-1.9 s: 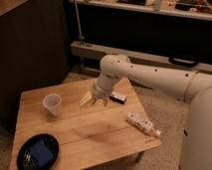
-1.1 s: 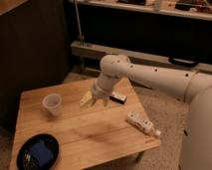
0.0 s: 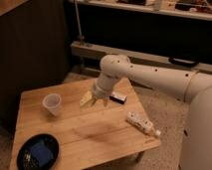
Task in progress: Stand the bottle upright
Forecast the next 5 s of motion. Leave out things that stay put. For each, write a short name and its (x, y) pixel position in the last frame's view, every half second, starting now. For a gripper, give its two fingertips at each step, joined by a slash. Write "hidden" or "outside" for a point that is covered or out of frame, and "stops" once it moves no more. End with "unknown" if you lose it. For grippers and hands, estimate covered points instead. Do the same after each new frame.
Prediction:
robot's right gripper: (102, 106)/(80, 108) (109, 104)/(89, 109) (124, 103)/(106, 112) (124, 102)/(107, 113) (141, 107)/(125, 119) (145, 108)/(127, 120) (151, 106)/(136, 120) (171, 101)/(162, 116) (175, 101)/(167, 117) (178, 113)/(167, 130) (176, 113)/(166, 128)

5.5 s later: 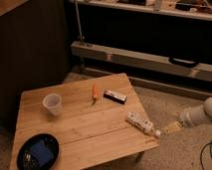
robot's right gripper: (171, 116)/(163, 131) (172, 126)/(164, 142) (165, 124)/(157, 140) (161, 124)/(154, 141) (160, 125)/(152, 141) (160, 126)/(152, 142) (158, 129)/(152, 140) (159, 129)/(153, 139) (160, 127)/(155, 138) (159, 127)/(154, 137) (159, 128)/(156, 134)

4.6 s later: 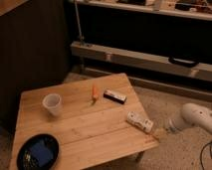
plastic bottle with white label: (143, 123) (143, 123) (143, 121) (143, 118) (138, 119) (135, 115) (135, 113) (134, 117) (136, 118) (138, 119) (139, 120)
robot's right gripper: (159, 128)/(155, 136) (159, 128)/(156, 134) (162, 124)/(159, 131) (161, 115)/(161, 124) (157, 109)/(158, 119) (153, 106)/(154, 116) (152, 103)/(153, 113) (150, 104)/(152, 114) (152, 105)/(154, 115) (154, 105)/(156, 115) (155, 105)/(158, 115)

